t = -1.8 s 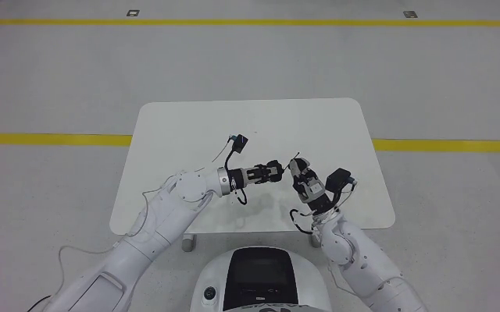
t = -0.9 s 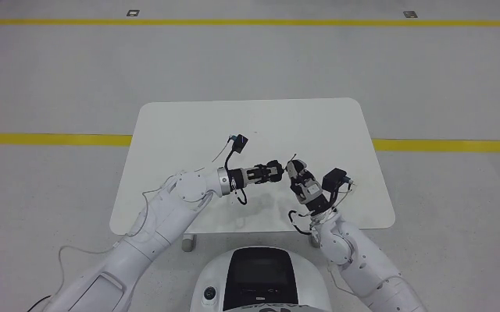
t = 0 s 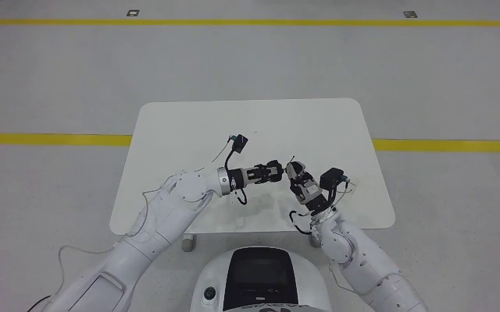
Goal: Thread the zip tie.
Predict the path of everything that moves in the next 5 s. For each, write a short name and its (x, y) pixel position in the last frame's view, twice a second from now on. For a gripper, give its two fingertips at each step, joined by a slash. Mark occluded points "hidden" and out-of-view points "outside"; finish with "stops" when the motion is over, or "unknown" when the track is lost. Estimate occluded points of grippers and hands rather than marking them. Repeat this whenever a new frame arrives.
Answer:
black zip tie: (287, 165) (287, 164) (286, 165) (284, 161) (283, 158) (281, 154) (288, 150) (295, 146) stops
black zip tie: (276, 172) (276, 172) (276, 172) (274, 168) (272, 164) (270, 160) (278, 158) (285, 156) stops
robot's left gripper: (282, 169)/(283, 169) (282, 169)/(283, 169) (282, 169)/(283, 169) (282, 169)/(283, 169) (282, 169)/(283, 169) (275, 157)/(275, 157) (272, 153)/(272, 152) (290, 153)/(289, 153) stops
robot's right gripper: (286, 163)/(286, 163) (285, 163)/(285, 163) (284, 163)/(296, 156) (289, 170)/(318, 151) (290, 169)/(319, 151) (298, 172)/(336, 142) (295, 179)/(339, 144) (291, 179)/(332, 145) (288, 180)/(329, 144) (287, 182)/(330, 147) (283, 180)/(321, 151)

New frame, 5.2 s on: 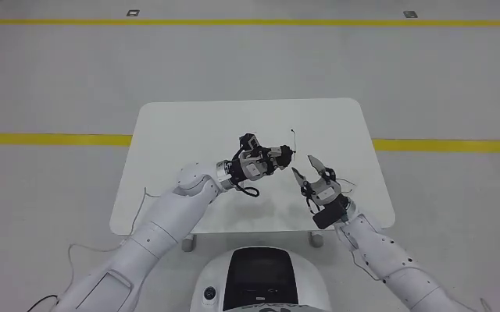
black zip tie: (295, 143) (295, 143) (295, 143) (297, 143) (296, 150) (297, 153) (297, 153) (295, 154) (293, 156) (291, 157) (288, 159)
robot's right gripper: (288, 172)/(311, 154) (290, 164)/(301, 155) (288, 160)/(296, 154) (291, 158)/(291, 158) (296, 156)/(296, 155) (297, 155)/(297, 155) (298, 154)/(298, 154) (293, 156)/(293, 156) (289, 159)/(290, 158) (284, 162)/(285, 162) (282, 165)/(282, 165)

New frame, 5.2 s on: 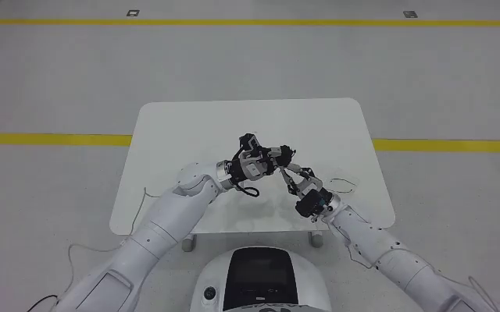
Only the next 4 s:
black zip tie: (287, 159) (284, 157) (280, 157) (281, 164) (274, 161) (269, 154) (260, 146) stops
black zip tie: (287, 154) (281, 153) (277, 153) (278, 158) (270, 153) (263, 143) (253, 133) stops
robot's left gripper: (292, 152)/(292, 151) (287, 149)/(287, 149) (281, 150)/(281, 149) (283, 156)/(283, 156) (275, 150)/(275, 150) (268, 140)/(268, 139) (258, 130)/(257, 130) stops
robot's right gripper: (279, 166)/(282, 164) (285, 174)/(317, 143) (290, 167)/(317, 144) (297, 158)/(321, 144) stops

